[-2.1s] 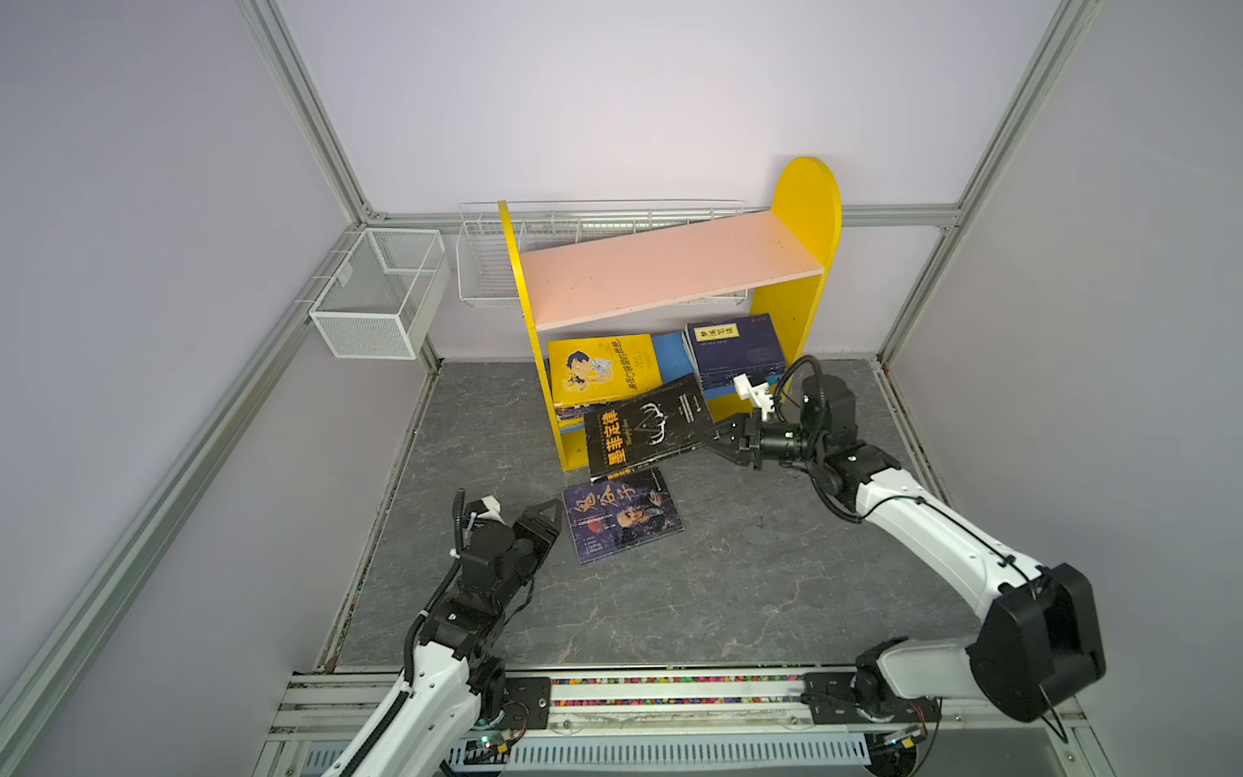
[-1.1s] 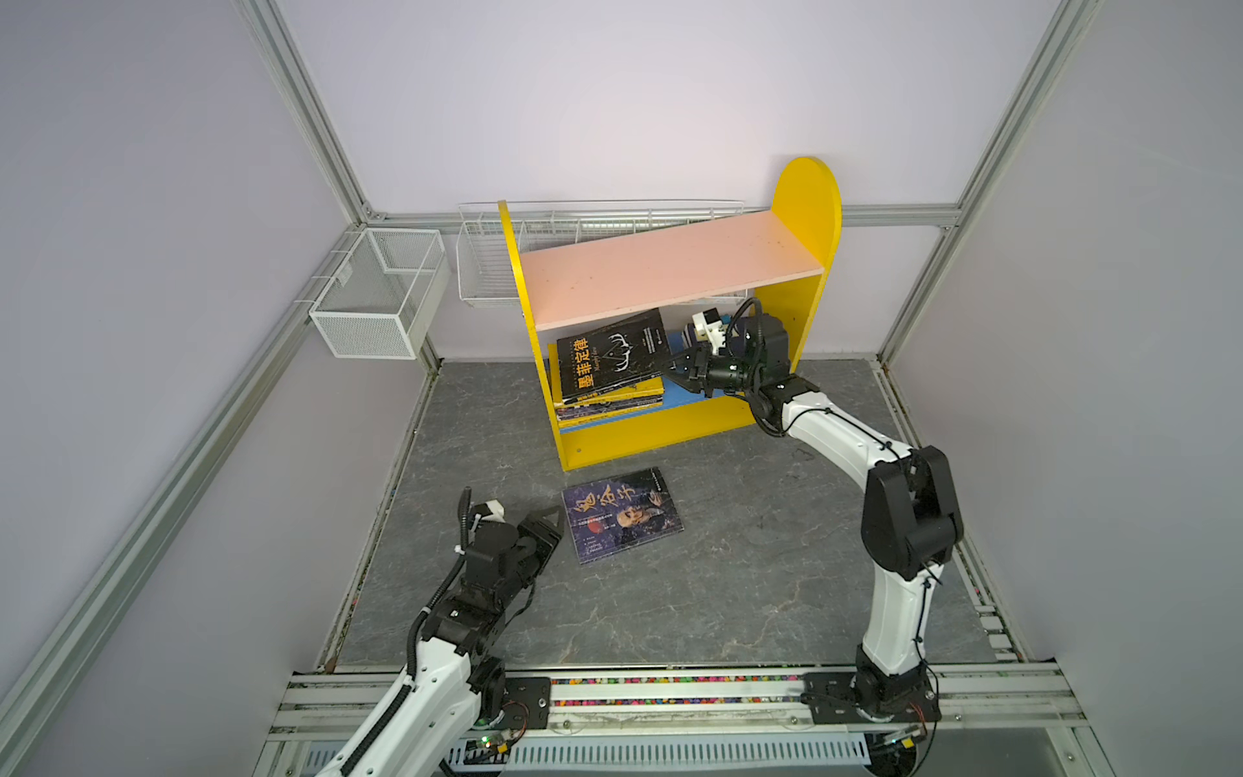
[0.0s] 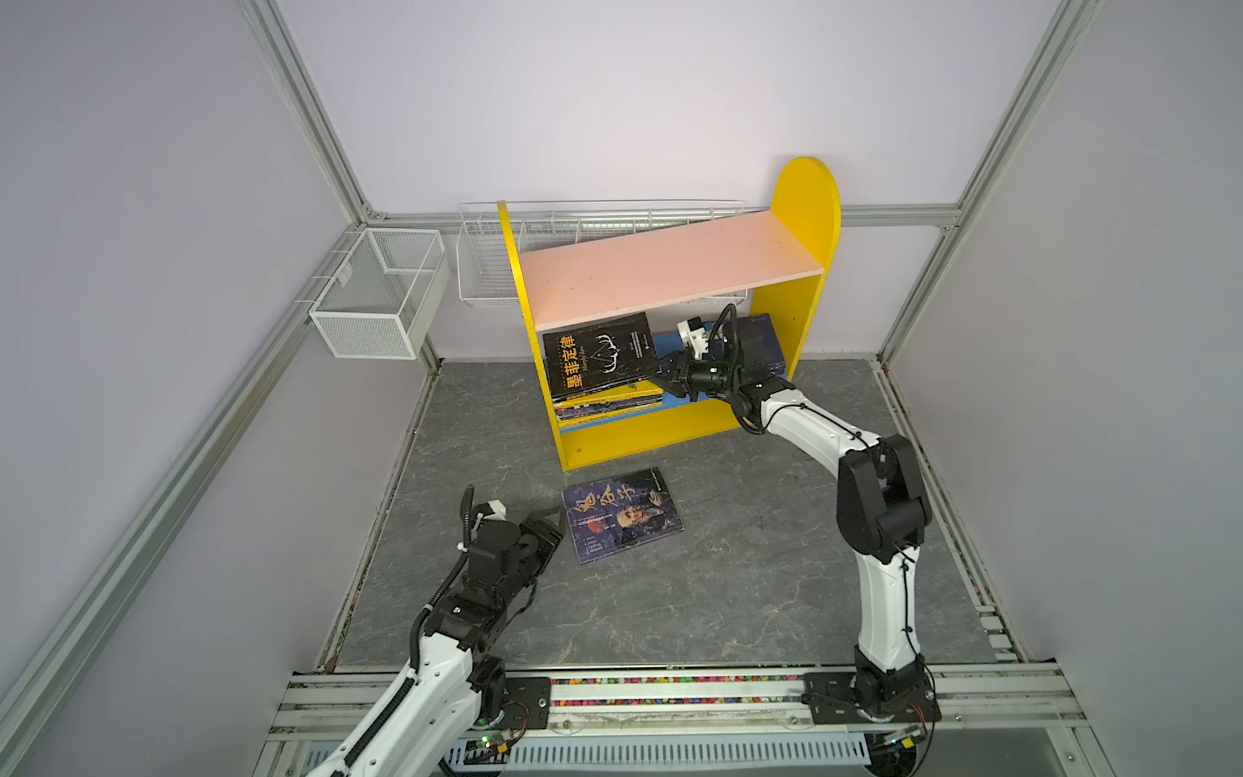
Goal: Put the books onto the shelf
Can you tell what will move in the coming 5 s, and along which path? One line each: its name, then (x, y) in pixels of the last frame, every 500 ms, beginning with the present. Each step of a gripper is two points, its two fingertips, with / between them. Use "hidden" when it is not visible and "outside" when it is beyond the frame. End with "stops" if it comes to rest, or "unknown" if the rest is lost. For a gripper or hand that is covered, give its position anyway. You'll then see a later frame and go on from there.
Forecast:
purple illustrated book: (621, 513) (621, 513) (621, 513) (621, 513) (621, 513) (621, 513) (623, 511) (627, 503) (626, 495) (628, 484) (645, 402)
right gripper: (639, 363)/(643, 375) (643, 363)/(651, 394) (642, 362)/(649, 399) (643, 366)/(650, 405) (652, 395)/(660, 433) (678, 476)/(688, 509) (673, 482)/(683, 514) (672, 482)/(682, 515) (660, 477)/(669, 509) (669, 471)/(674, 487) (695, 408)/(699, 420)

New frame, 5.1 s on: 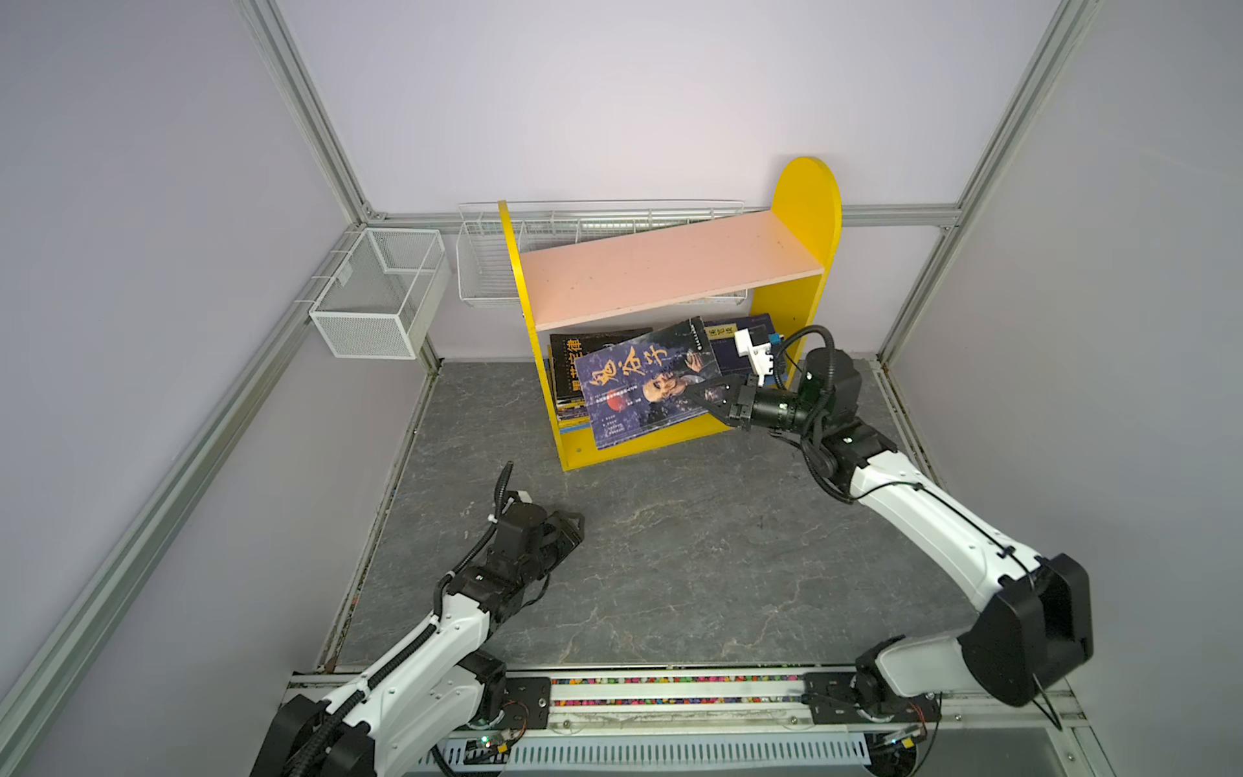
purple illustrated book: (649, 383) (633, 359) (614, 352) (604, 361) stops
right gripper: (701, 392)/(705, 404) (666, 361)/(672, 373) (647, 350)/(651, 363) (629, 350)/(651, 377) (614, 336)/(656, 390) (623, 346)/(651, 400) (627, 355)/(649, 408) (630, 354)/(646, 404) (644, 358)/(643, 409) (653, 384)/(656, 414) (650, 398)/(658, 406)

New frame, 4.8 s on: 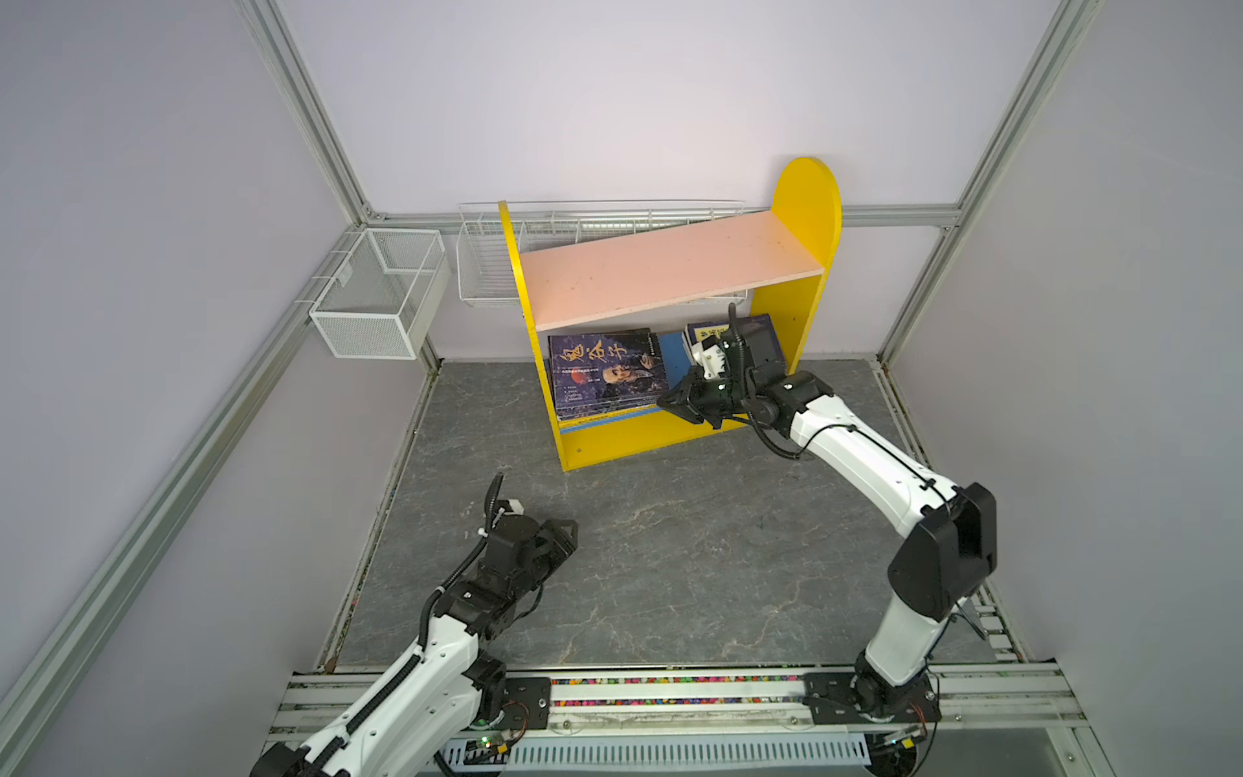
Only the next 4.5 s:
left gripper: (575, 521)/(575, 544) (575, 522)/(575, 544) (575, 523)/(575, 544) (573, 524)/(575, 546) (560, 520)/(565, 542) (544, 506)/(549, 529) (526, 470)/(519, 493) (522, 458)/(519, 481) (515, 456)/(523, 486) (510, 455)/(524, 486)
right gripper: (658, 400)/(666, 408) (637, 396)/(645, 403) (616, 392)/(623, 400) (604, 392)/(612, 400) (687, 390)/(695, 403) (772, 403)/(775, 422) (817, 455)/(812, 480) (800, 465)/(801, 491) (804, 463)/(804, 494) (810, 461)/(808, 494)

